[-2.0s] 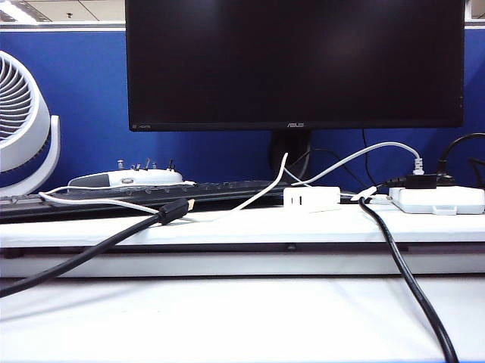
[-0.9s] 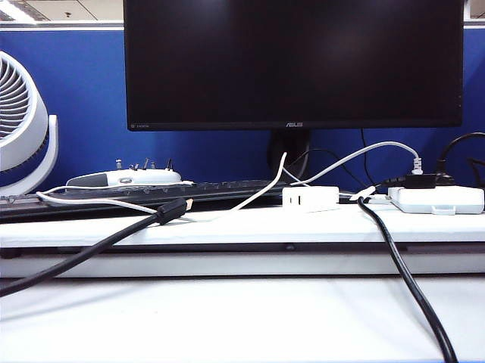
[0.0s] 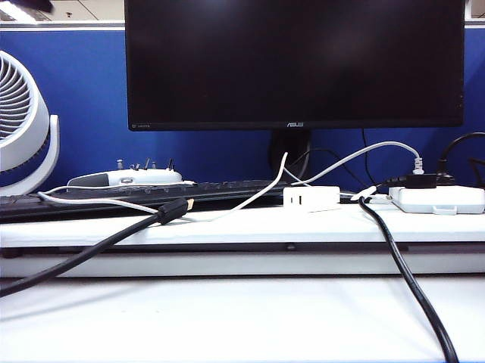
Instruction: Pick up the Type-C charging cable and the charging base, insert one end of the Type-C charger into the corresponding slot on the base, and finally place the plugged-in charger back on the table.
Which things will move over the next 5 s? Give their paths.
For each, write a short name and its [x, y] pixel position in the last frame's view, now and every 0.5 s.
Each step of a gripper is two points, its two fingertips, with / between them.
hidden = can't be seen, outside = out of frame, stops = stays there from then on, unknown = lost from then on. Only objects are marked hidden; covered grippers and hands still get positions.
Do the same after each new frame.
white Type-C charging cable: [189, 203] [189, 203] [189, 203] [189, 203] [189, 203] [189, 203] [189, 203] [189, 203] [188, 203] [187, 199] [197, 160]
robot's left gripper: [48, 9]/[50, 9] [132, 75]/[133, 76] [187, 143]/[188, 145] [187, 147]/[189, 164] [188, 162]/[187, 178] [188, 173]/[188, 189] [186, 163]/[187, 176] [185, 172]/[185, 185] [186, 180]/[186, 185] [192, 173]/[192, 174] [248, 57]/[248, 56]

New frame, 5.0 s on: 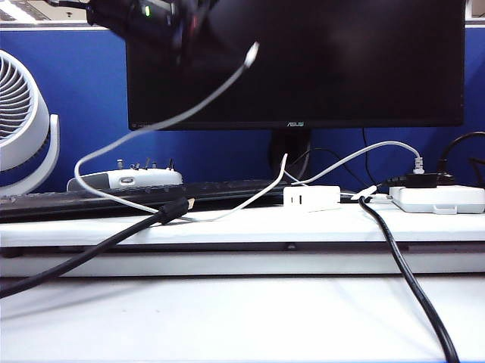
white Type-C charging cable: [196, 162] [208, 137] [213, 131] [217, 127] [217, 125] [217, 124] stops
robot's left gripper: [244, 66]/[245, 64] outside outside outside outside outside outside outside stops

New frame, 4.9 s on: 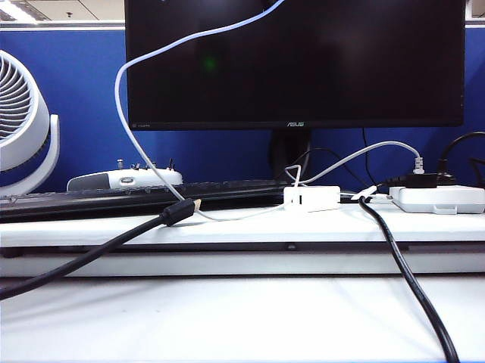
white Type-C charging cable: [217, 122] [227, 121] [248, 130] [272, 150] [274, 177] [260, 171] [257, 170] [255, 169] [261, 171] [276, 179] [282, 180]
white charging base: [311, 199] [311, 199] [311, 199] [311, 199] [311, 199] [311, 199] [311, 199] [311, 200] [314, 159] [318, 74] hidden
robot's left gripper: outside outside [313, 88]/[334, 74] [308, 151]/[331, 146] [306, 181]/[330, 181] [320, 183]/[344, 186] [310, 187]/[332, 193] [302, 205]/[330, 212] [318, 198]/[340, 199] [326, 87]/[349, 79] outside

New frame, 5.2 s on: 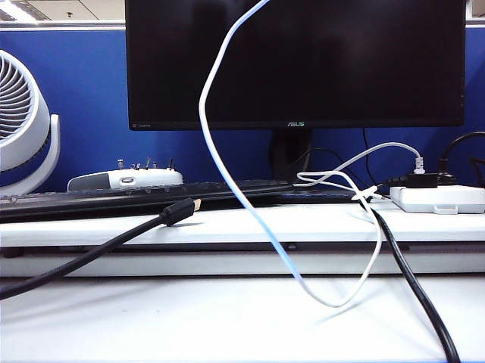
white Type-C charging cable: [283, 180] [301, 163] [304, 159] [301, 159] [298, 159] [296, 160] [293, 161] [294, 160] [295, 161] [297, 161] [300, 160]

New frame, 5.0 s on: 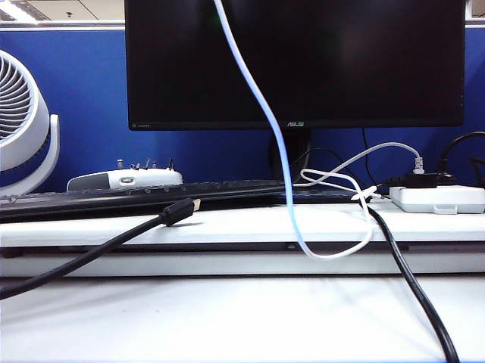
white Type-C charging cable: [300, 160] [304, 160] [302, 160] [304, 159] [313, 157] [312, 157] [316, 156] [312, 157] [316, 157] [312, 160] [299, 164]

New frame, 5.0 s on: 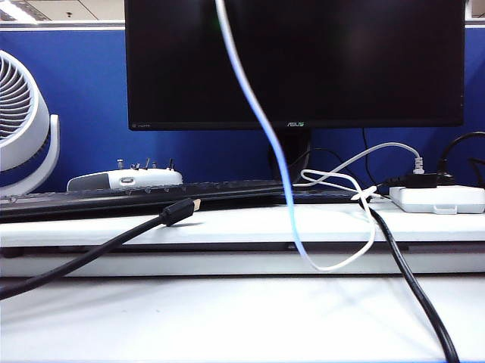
white Type-C charging cable: [299, 164] [287, 167] [243, 199] [220, 231] [215, 235] [223, 245] [230, 264] stops
white charging base: hidden hidden [299, 119] [283, 177] [265, 189] [278, 189] [277, 203] stops
robot's left gripper: outside outside [290, 97]/[314, 79] [276, 191]/[303, 186] [256, 203]/[282, 200] [273, 198]/[298, 195] [263, 200]/[303, 196] [269, 59]/[271, 58] outside stops

